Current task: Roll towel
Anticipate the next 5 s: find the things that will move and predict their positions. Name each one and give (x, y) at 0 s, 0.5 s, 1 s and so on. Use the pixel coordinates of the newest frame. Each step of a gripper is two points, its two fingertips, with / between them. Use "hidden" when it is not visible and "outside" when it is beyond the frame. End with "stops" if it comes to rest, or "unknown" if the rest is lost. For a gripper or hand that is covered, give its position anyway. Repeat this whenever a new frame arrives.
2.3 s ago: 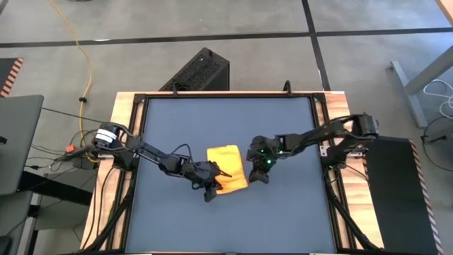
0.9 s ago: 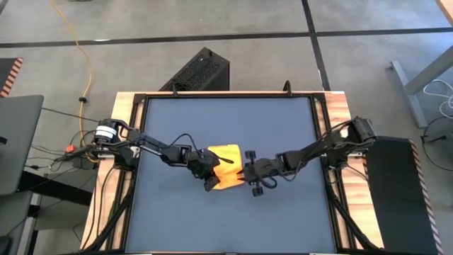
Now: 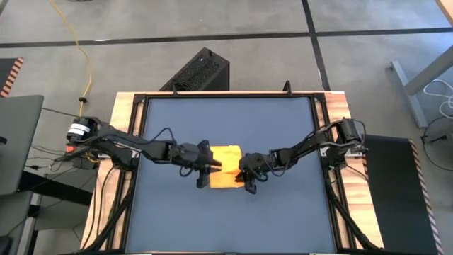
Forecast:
robot's left gripper: (221, 166)/(222, 169) (219, 181)/(219, 184) (219, 172)/(220, 175) (217, 173)/(218, 176) (219, 169)/(219, 172) (219, 168)/(220, 171) (220, 168)/(220, 171) (222, 162)/(222, 165) (218, 173)/(218, 176) (217, 172)/(216, 177) (217, 166)/(218, 173)

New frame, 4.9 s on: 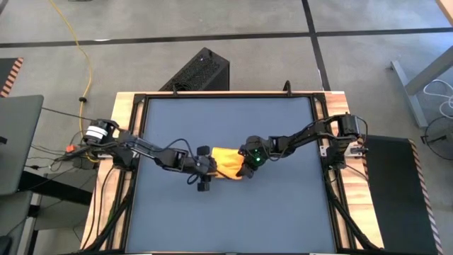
robot's left gripper: (218, 166)/(218, 174) (218, 168)/(218, 168) (218, 169)/(218, 169) (218, 168)/(218, 168) (213, 166)/(213, 166) (213, 166)/(213, 166) (214, 163)/(214, 165) (214, 153)/(214, 157) (212, 154)/(212, 159) (211, 160)/(211, 163) (211, 161)/(211, 164)
robot's right gripper: (236, 176)/(237, 175) (236, 175)/(237, 174) (235, 170)/(237, 169) (240, 166)/(244, 164) (239, 172)/(238, 162) (232, 173)/(231, 163) (232, 169)/(234, 163) (232, 167)/(233, 165) (233, 168)/(234, 166) (233, 163)/(234, 161) (236, 161)/(237, 158)

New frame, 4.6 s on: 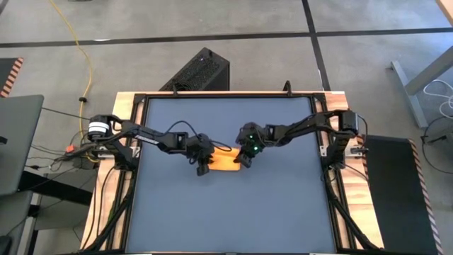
robot's right gripper: (234, 162)/(234, 160) (237, 159)/(239, 156) (238, 165)/(237, 157) (239, 174)/(237, 166) (236, 171)/(235, 163) (233, 172)/(233, 171) (231, 168)/(231, 167) (233, 161)/(234, 161) (235, 157)/(235, 156) (234, 154)/(235, 153) (232, 148)/(233, 145)

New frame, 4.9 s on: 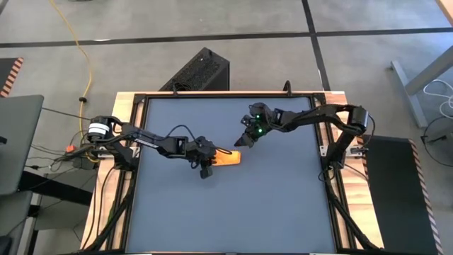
yellow-orange towel: (224, 158) (224, 158) (225, 156) (225, 156) (224, 156) (223, 157) (222, 158) (209, 169) (196, 179) (183, 190) (187, 193)
robot's left gripper: (215, 159)/(216, 162) (216, 161)/(216, 164) (216, 159)/(217, 162) (219, 145)/(220, 150) (224, 141)/(226, 148) (224, 146)/(225, 153) (218, 152)/(219, 158) (211, 160)/(212, 161) (187, 164)/(187, 164) (178, 187)/(178, 187) (183, 190)/(185, 191)
robot's right gripper: (234, 147)/(236, 145) (230, 157)/(231, 155) (232, 154)/(232, 154) (233, 147)/(233, 147) (245, 154)/(245, 154) (250, 166)/(250, 165) (251, 170)/(251, 169) (250, 165)/(251, 165) (251, 168)/(251, 167) (241, 164)/(241, 164) (213, 187)/(213, 187)

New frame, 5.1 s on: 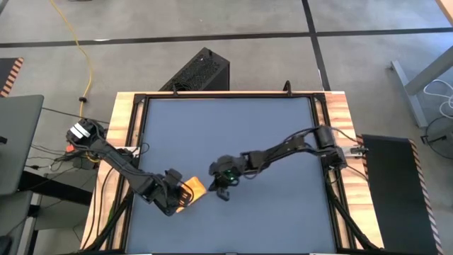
yellow-orange towel: (188, 194) (188, 193) (185, 193) (169, 195) (155, 200) (155, 200) (155, 200) (155, 200) (151, 199) stops
robot's left gripper: (183, 189)/(186, 191) (181, 179)/(185, 183) (189, 163)/(194, 167) (180, 149)/(184, 152) (167, 136)/(171, 139) (165, 147)/(169, 151) (175, 183)/(175, 187) (177, 194)/(177, 194) (165, 188)/(165, 188) (166, 184)/(166, 184) (208, 166)/(208, 166)
robot's right gripper: (209, 190)/(209, 190) (208, 194)/(208, 194) (203, 189)/(203, 188) (186, 188)/(186, 187) (166, 186)/(166, 186) (180, 183)/(180, 183) (218, 167)/(218, 167) (235, 157)/(235, 157) (237, 158)/(237, 157) (237, 158)/(237, 158) (240, 154)/(240, 154)

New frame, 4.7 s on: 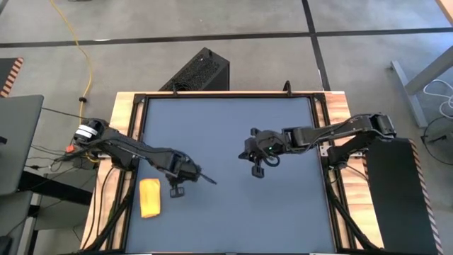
robot's left gripper: (178, 180)/(178, 180) (210, 151)/(210, 151) (189, 147)/(189, 147) (173, 137)/(173, 137) (169, 130)/(169, 130) (170, 127)/(170, 127) (178, 137)/(178, 137) (179, 142)/(179, 142) stops
robot's right gripper: (239, 157)/(239, 157) (242, 155)/(242, 154) (256, 139)/(256, 139) (272, 137)/(272, 137) (277, 143)/(277, 143) stops

